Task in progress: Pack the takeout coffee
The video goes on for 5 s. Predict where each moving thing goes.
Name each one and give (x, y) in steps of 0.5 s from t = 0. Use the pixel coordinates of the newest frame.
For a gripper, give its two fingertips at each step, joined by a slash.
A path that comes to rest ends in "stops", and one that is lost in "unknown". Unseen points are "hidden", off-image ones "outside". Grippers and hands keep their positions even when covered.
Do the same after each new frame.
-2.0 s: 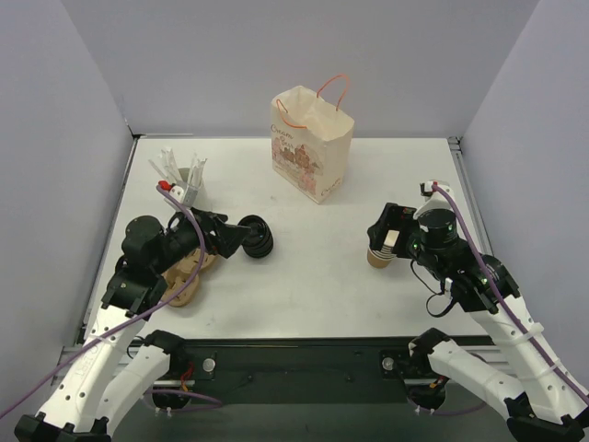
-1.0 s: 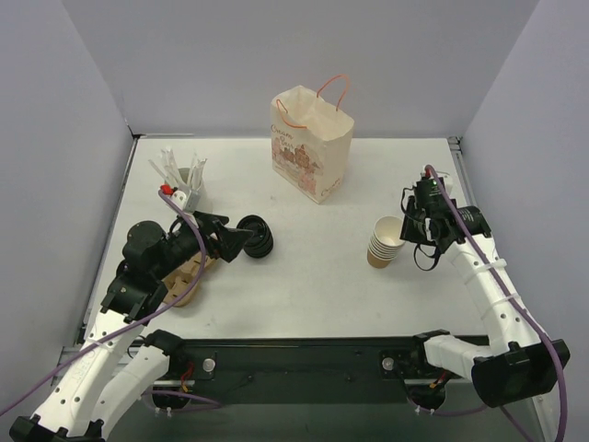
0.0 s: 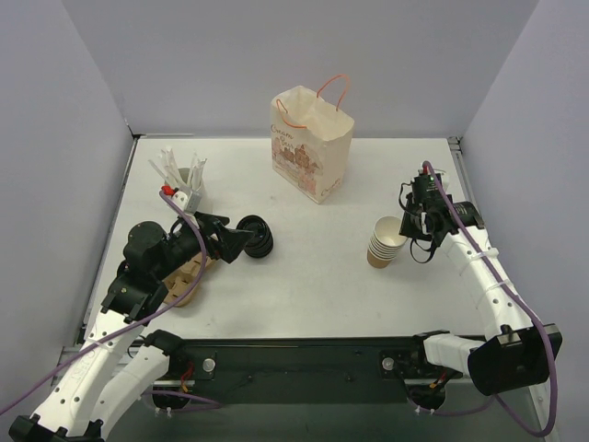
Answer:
single brown paper cup: (387, 237) (390, 235) (392, 234) (397, 221) (403, 204) (338, 249) (317, 266) stops
stack of paper cups: (385, 244) (388, 243) (392, 242) (396, 241) stops
robot's left gripper: (229, 219)/(253, 231) (229, 219)/(253, 231) (229, 220)/(253, 232) (230, 220)/(254, 233) (227, 219)/(252, 230) (215, 225)/(243, 229) (219, 228)/(246, 233) (234, 226)/(257, 230) (255, 221)/(273, 225) (256, 226)/(271, 229) (262, 228)/(269, 229)
robot's right gripper: (407, 232)/(411, 233) (408, 234)/(408, 234) (409, 232)/(409, 233) (418, 226)/(418, 226) (426, 204)/(426, 204) (353, 244)/(354, 244) (331, 262)/(332, 261) (330, 263)/(338, 263) (339, 257)/(348, 256) (343, 257)/(352, 256) (345, 256)/(353, 255)

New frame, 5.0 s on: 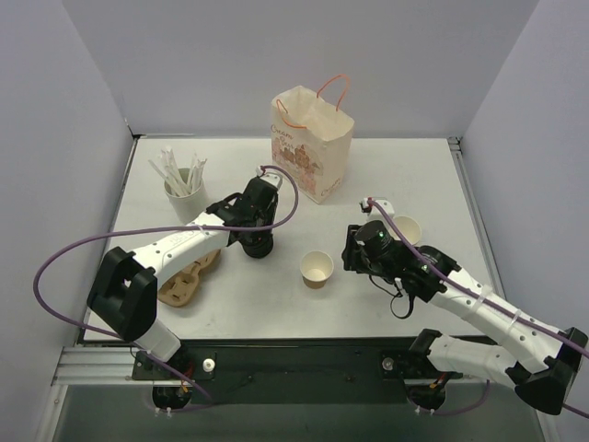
black cup lid: (253, 229) (253, 229) (253, 229) (252, 227) (243, 224) (235, 221) stops
robot's left gripper: (262, 228)/(269, 229) (261, 228)/(271, 230) (263, 228)/(268, 229) (265, 224)/(267, 225) (263, 215)/(268, 216) (228, 196)/(245, 198) (233, 201)/(247, 205) (235, 211)/(248, 215) (238, 216)/(248, 220) (242, 220)/(247, 221) (244, 221)/(244, 221)

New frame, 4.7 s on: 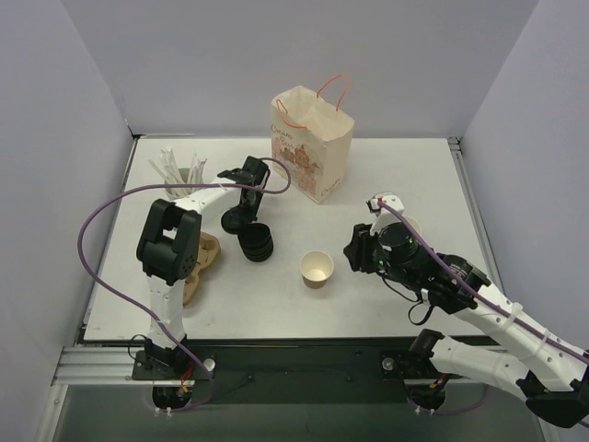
black cup lid: (235, 221) (234, 212) (257, 211) (298, 234) (314, 261) (314, 265) (315, 265) (316, 265) (316, 265) (329, 269) (357, 277)
robot's left gripper: (243, 221)/(246, 222) (243, 219)/(243, 219) (252, 193)/(252, 193) (318, 243)/(318, 243) (320, 265)/(320, 265) (321, 268)/(321, 268) (321, 268)/(326, 272) (315, 251)/(331, 263) (283, 250)/(298, 255) (291, 259)/(303, 263) (290, 260)/(302, 264)
robot's right gripper: (346, 250)/(355, 248) (348, 250)/(357, 248) (355, 247)/(364, 246) (391, 253)/(400, 253) (395, 256)/(404, 255) (396, 257)/(405, 256) (396, 256)/(406, 256) (387, 256)/(398, 256) (331, 255)/(352, 253) (326, 259)/(343, 258) (329, 261)/(344, 261)

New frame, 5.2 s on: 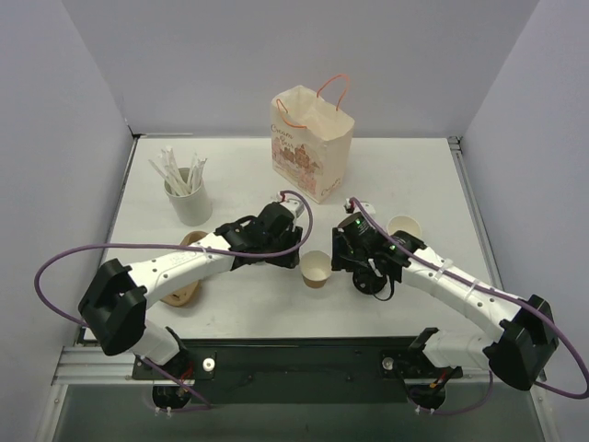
black cup lid: (369, 280) (369, 280) (371, 281) (361, 261) (345, 243) (337, 245) (333, 244) (332, 243) (330, 243) (321, 243) (315, 253)
robot's left gripper: (286, 258)/(299, 262) (261, 238)/(278, 242) (250, 241)/(267, 245) (263, 242)/(278, 247) (311, 241)/(318, 248) (320, 242)/(324, 252) (323, 242)/(325, 253) (326, 245)/(326, 252) (326, 246)/(327, 254) (322, 253)/(322, 253) (320, 247)/(320, 247)
robot's right gripper: (335, 264)/(349, 263) (353, 272)/(364, 273) (355, 280)/(359, 280) (348, 260)/(351, 260) (333, 241)/(334, 241) (327, 242)/(328, 242) (327, 240)/(327, 240) (326, 240)/(326, 240) (324, 240)/(325, 240) (328, 243)/(334, 246) (367, 248)/(390, 256)

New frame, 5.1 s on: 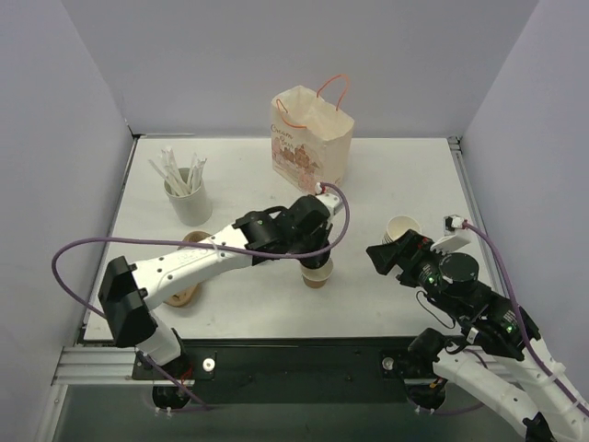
robot's left gripper: (319, 254)/(319, 254) (314, 267)/(314, 267) (321, 266)/(321, 266) (323, 268)/(325, 269) (322, 268)/(326, 271) (319, 263)/(330, 270) (285, 247)/(299, 251) (295, 250)/(307, 253) (298, 256)/(310, 258) stops
robot's right gripper: (368, 250)/(393, 257) (376, 253)/(402, 260) (377, 253)/(403, 260) (379, 255)/(405, 262) (381, 255)/(407, 262) (380, 256)/(406, 262) (339, 256)/(367, 260) (320, 257)/(344, 260) (320, 262)/(331, 263) (320, 262)/(329, 262) (319, 262)/(338, 262)

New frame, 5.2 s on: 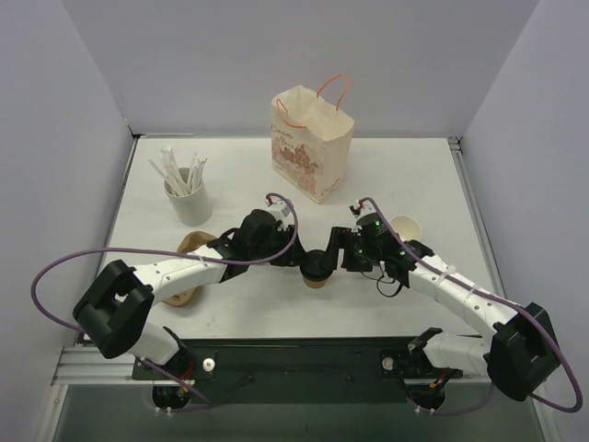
single brown paper cup: (316, 269) (316, 269) (316, 270) (317, 270) (317, 270) (318, 271) (320, 273) (321, 274) (321, 276) (338, 247) (352, 221)
black cup lid: (316, 265) (316, 265) (317, 266) (318, 266) (318, 266) (319, 267) (321, 268) (322, 269) (321, 271) (338, 242) (352, 216)
robot's left gripper: (297, 258)/(309, 259) (297, 258)/(309, 259) (298, 259)/(310, 260) (298, 259)/(310, 260) (298, 259)/(310, 260) (298, 259)/(310, 260) (299, 260)/(313, 262) (293, 247)/(314, 251) (234, 226)/(263, 230) (201, 240)/(231, 245) (194, 238)/(225, 243)
robot's right gripper: (322, 264)/(341, 265) (322, 267)/(336, 269) (326, 267)/(335, 269) (327, 268)/(334, 270) (327, 269)/(334, 271) (325, 269)/(332, 272) (339, 270)/(352, 273) (335, 271)/(348, 273) (334, 271)/(337, 271) (341, 251)/(341, 251) (366, 216)/(367, 216)

